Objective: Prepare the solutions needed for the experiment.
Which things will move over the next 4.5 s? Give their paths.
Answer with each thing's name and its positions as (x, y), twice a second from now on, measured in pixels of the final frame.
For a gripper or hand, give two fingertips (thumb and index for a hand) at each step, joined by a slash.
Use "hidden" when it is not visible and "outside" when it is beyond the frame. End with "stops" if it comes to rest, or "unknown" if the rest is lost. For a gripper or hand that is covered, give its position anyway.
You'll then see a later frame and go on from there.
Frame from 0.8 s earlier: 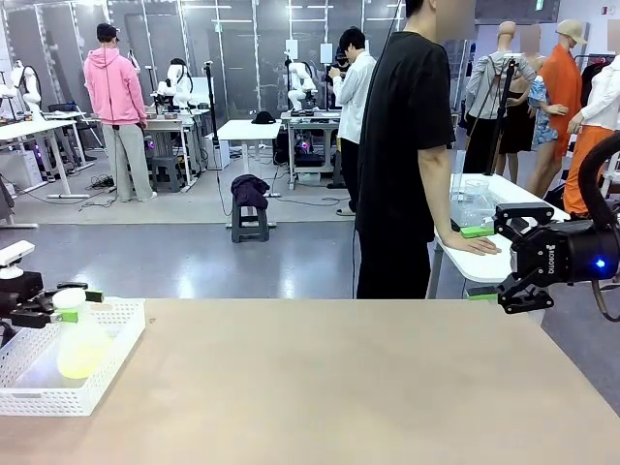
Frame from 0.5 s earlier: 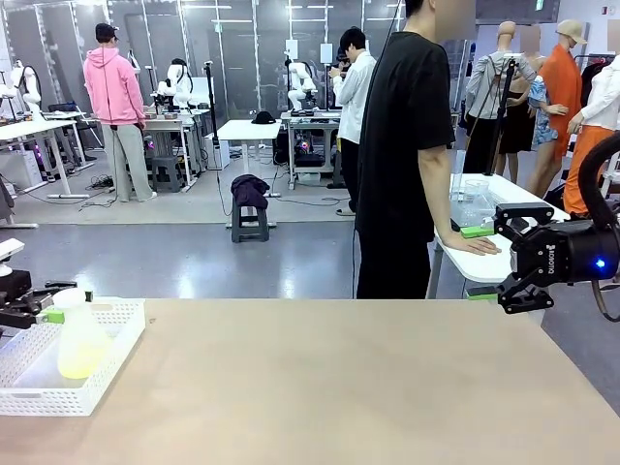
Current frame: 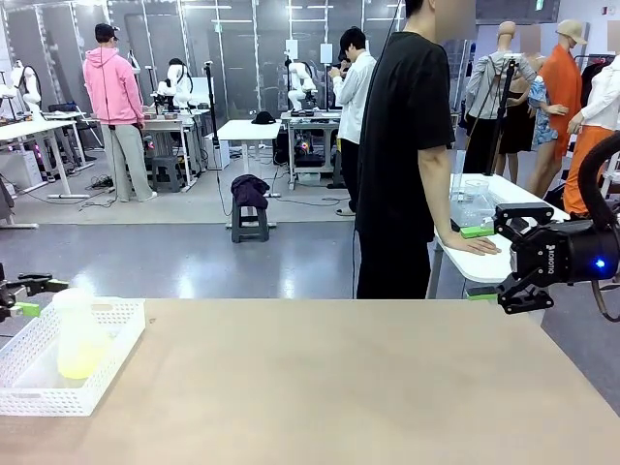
hand of person in black T-shirt: (481, 239)/(500, 249) (481, 239)/(500, 249) (481, 239)/(500, 249) (481, 239)/(500, 249) (481, 239)/(500, 249) (481, 239)/(500, 249) (481, 239)/(500, 249) (481, 239)/(500, 249) (481, 226)/(497, 234) (481, 205)/(492, 212)
robot's left gripper: (41, 312)/(68, 289) (23, 301)/(51, 277) (26, 305)/(53, 281) (25, 282)/(51, 258) (49, 226)/(89, 218) (55, 212)/(101, 226) (66, 215)/(110, 230) (107, 213)/(140, 253) (135, 214)/(156, 266) (135, 216)/(157, 269)

